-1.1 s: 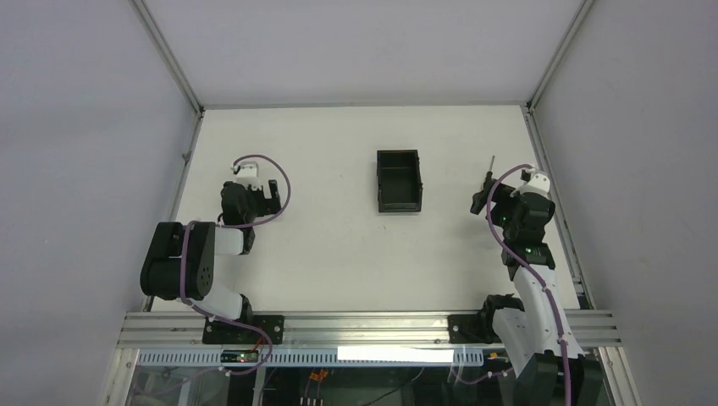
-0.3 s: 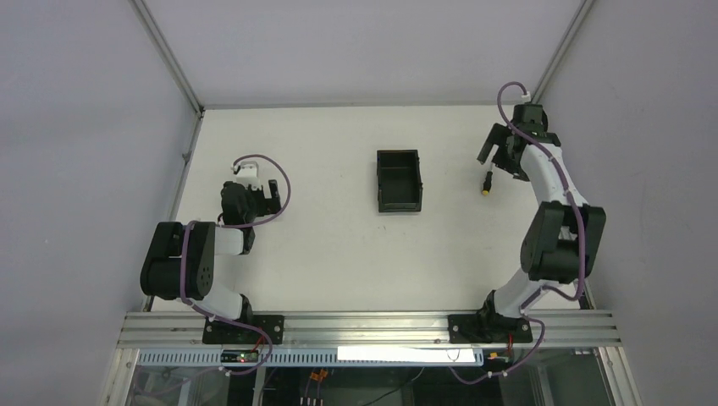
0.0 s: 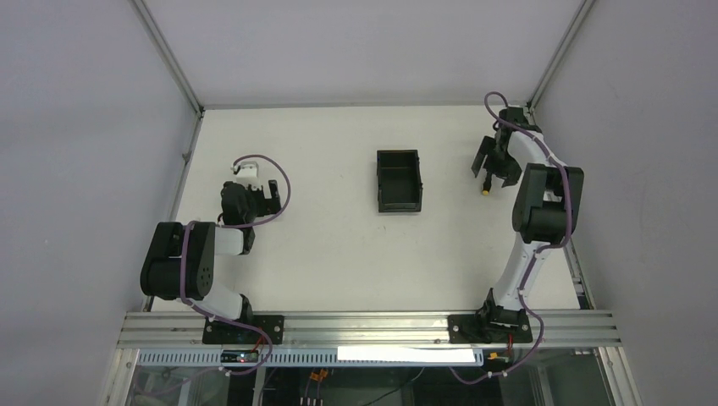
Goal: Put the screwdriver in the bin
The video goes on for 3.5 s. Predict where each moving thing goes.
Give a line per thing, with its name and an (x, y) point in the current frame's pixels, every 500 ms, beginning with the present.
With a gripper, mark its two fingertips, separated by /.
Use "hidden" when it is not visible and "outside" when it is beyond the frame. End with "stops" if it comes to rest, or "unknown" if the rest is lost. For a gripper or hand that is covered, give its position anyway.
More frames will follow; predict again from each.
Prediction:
black and yellow screwdriver: (489, 176) (489, 176) (486, 154) (418, 154) (401, 176) (400, 184) stops
right gripper: (475, 176)/(503, 186) (482, 183)/(490, 186) (480, 164)/(488, 166) (421, 169)/(430, 167) (406, 187)/(413, 182) (405, 183)/(421, 179) (417, 170)/(443, 168) (467, 157)/(494, 164)

